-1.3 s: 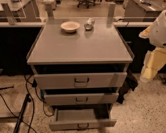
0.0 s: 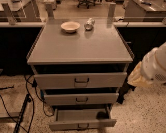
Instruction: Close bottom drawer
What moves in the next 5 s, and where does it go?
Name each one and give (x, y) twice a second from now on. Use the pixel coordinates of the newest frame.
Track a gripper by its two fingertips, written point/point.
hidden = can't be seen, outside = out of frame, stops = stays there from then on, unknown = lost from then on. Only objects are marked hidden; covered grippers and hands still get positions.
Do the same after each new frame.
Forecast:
robot gripper with yellow fingers: (129, 83)/(129, 78) (125, 100)/(125, 97) (124, 108)/(124, 105) (123, 115)/(123, 112) (120, 122)/(120, 120) (119, 126)/(119, 123) (118, 130)/(118, 127) (115, 131)/(115, 129) (109, 132)/(109, 131) (107, 132)/(107, 131) (105, 132)/(105, 131)

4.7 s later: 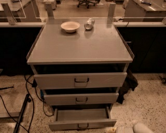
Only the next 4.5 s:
gray drawer with black handle: (82, 118) (82, 118) (82, 118) (82, 118) (82, 117) (82, 116) (82, 114) (82, 111) (82, 109) (82, 108)
robot gripper with yellow fingers: (107, 132)/(107, 131) (104, 132)/(104, 131) (102, 131)/(102, 129) (101, 128)/(101, 126) (101, 127)/(101, 125) (101, 125)/(101, 123) (100, 122)/(100, 120) (98, 118)/(98, 116) (96, 115)/(96, 113) (95, 114)/(96, 112)

